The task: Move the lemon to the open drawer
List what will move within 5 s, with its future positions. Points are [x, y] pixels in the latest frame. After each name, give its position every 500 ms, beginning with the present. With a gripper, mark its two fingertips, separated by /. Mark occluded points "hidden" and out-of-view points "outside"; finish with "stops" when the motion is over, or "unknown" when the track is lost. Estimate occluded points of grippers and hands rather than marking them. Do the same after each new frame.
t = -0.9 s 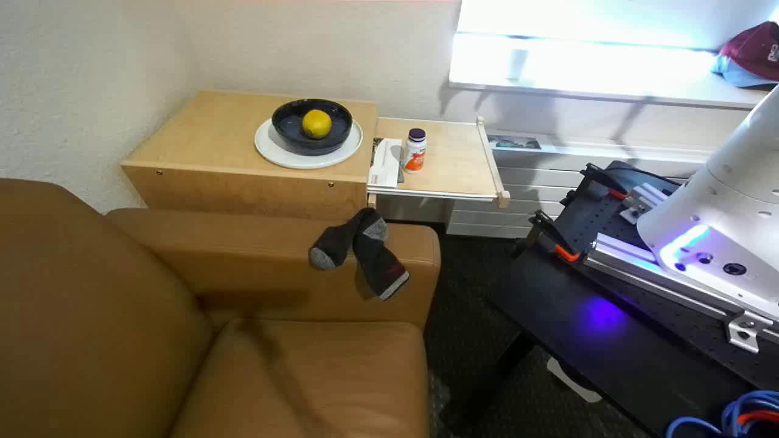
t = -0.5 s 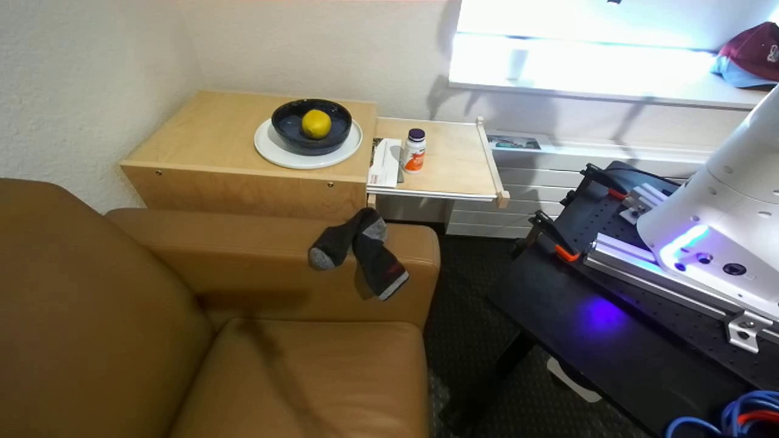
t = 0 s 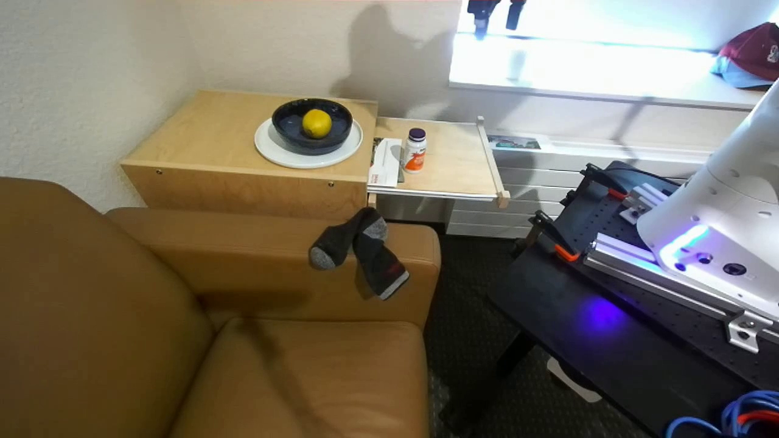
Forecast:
gripper: [508, 28]/[480, 41] [474, 23]/[443, 33] [398, 57]/[356, 52] [380, 60]/[337, 51] [353, 74]/[311, 62] [350, 82]/[309, 70] [341, 107]/[305, 92] [337, 114]/[303, 99] [337, 121]/[303, 107] [338, 127]/[304, 113] [331, 130]/[307, 120]

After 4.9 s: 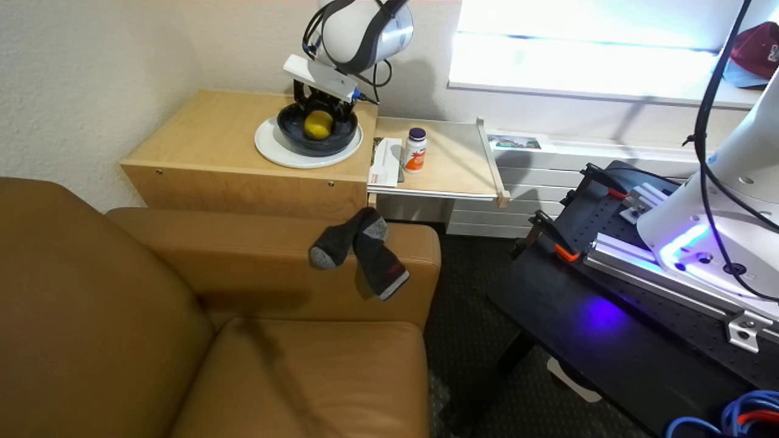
yellow lemon: [319, 125] [324, 96] [329, 66] [414, 75] [466, 102] [465, 117] [461, 129] [451, 131] [444, 133] stops
gripper: [332, 130]/[307, 120] [325, 120]/[301, 109] [343, 70]/[314, 59] [437, 64]/[411, 56] [481, 121]/[462, 107] [476, 131]/[459, 118] [469, 133]/[455, 120] [455, 136]/[444, 123] [453, 137]/[441, 125] [454, 137]/[437, 120] [449, 116]/[430, 98]

